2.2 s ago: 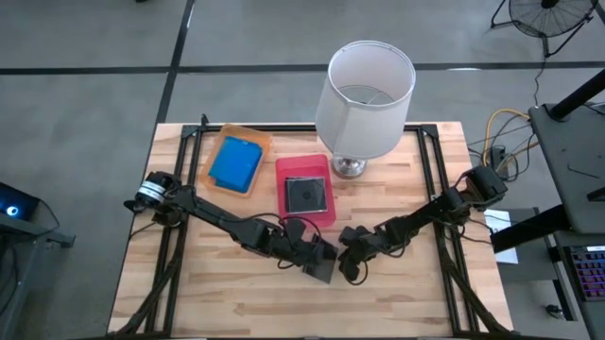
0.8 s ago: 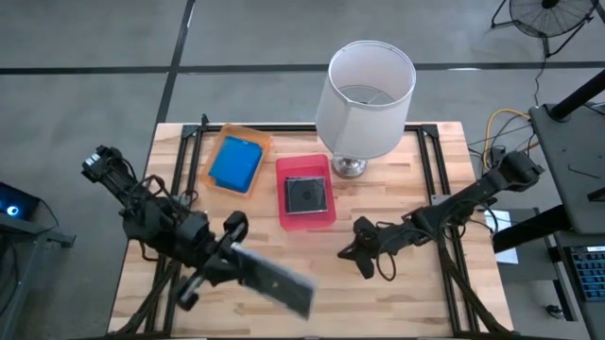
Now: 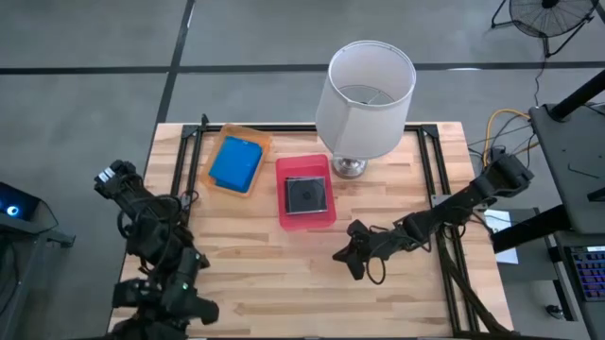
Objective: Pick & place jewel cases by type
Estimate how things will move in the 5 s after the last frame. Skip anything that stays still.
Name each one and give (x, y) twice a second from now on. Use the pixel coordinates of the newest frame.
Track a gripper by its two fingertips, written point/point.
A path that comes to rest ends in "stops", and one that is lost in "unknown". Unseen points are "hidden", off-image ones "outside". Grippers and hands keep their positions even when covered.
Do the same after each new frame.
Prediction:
black CD jewel case: hidden hidden (222, 336) (265, 304) (301, 261) (298, 238) (285, 186) (289, 189) (294, 192) (300, 194) (304, 195)
robot's left gripper: outside outside outside (260, 297)/(260, 297) (278, 258)/(278, 258) (279, 238)/(279, 238) (272, 186)/(272, 186) (271, 181)/(271, 181) (284, 186)/(284, 186) (292, 190)/(293, 190) (298, 190)/(298, 190)

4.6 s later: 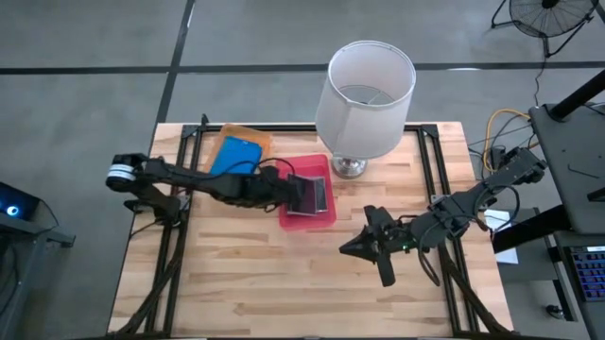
robot's left gripper: (294, 191)/(294, 191) (297, 189)/(298, 189) (295, 189)/(299, 188) (294, 187)/(302, 185) (298, 189)/(306, 186) (293, 189)/(302, 188) (288, 193)/(297, 191) (314, 184)/(320, 186) (309, 206)/(309, 206) (263, 236)/(263, 236) (247, 225)/(247, 225)
robot's right gripper: (339, 250)/(339, 250) (339, 249)/(339, 249) (339, 249)/(339, 249) (339, 249)/(339, 249) (339, 249)/(339, 249) (339, 249)/(339, 249) (339, 249)/(339, 249) (339, 249)/(339, 249) (339, 249)/(339, 249) (337, 245)/(337, 245) (333, 217)/(333, 217)

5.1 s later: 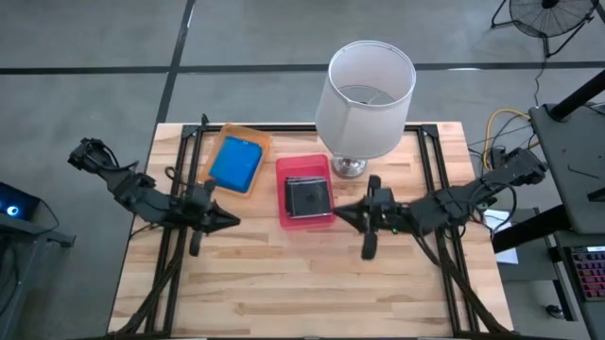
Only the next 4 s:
robot's left gripper: (242, 222)/(242, 222) (228, 216)/(228, 216) (244, 191)/(244, 191) (245, 189)/(245, 189) (248, 194)/(248, 194) (248, 199)/(248, 199) (250, 203)/(250, 203) (249, 206)/(249, 206) (245, 209)/(245, 209)
robot's right gripper: (331, 211)/(331, 211) (322, 195)/(322, 195) (338, 178)/(338, 178) (342, 186)/(342, 186) (360, 202)/(360, 202) (366, 210)/(366, 210) stops

